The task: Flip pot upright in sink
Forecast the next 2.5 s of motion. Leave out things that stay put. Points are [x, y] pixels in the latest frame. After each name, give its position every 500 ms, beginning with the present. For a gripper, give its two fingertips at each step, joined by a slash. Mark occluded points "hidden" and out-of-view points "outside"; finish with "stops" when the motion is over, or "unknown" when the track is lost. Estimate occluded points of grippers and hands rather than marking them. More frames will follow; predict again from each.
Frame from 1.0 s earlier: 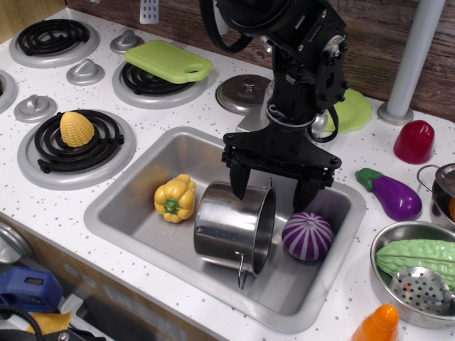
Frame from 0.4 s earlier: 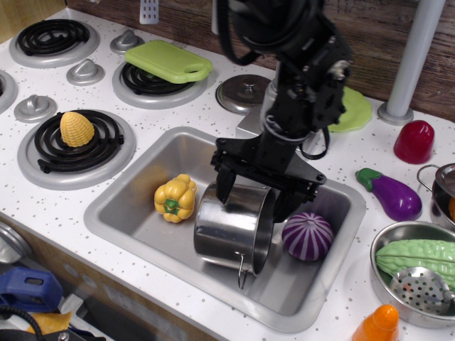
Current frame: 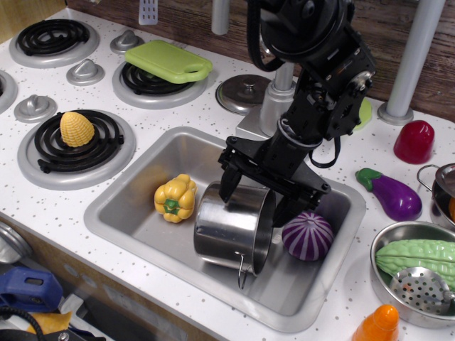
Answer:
stainless steel pot: [235, 228] [235, 228] [233, 227] [238, 227] [247, 234] [235, 231]
black robot gripper: [224, 202]/[276, 227] [217, 203]/[264, 230] [212, 203]/[245, 219] [206, 204]/[222, 208] [208, 205]/[223, 213] [192, 198]/[224, 217]

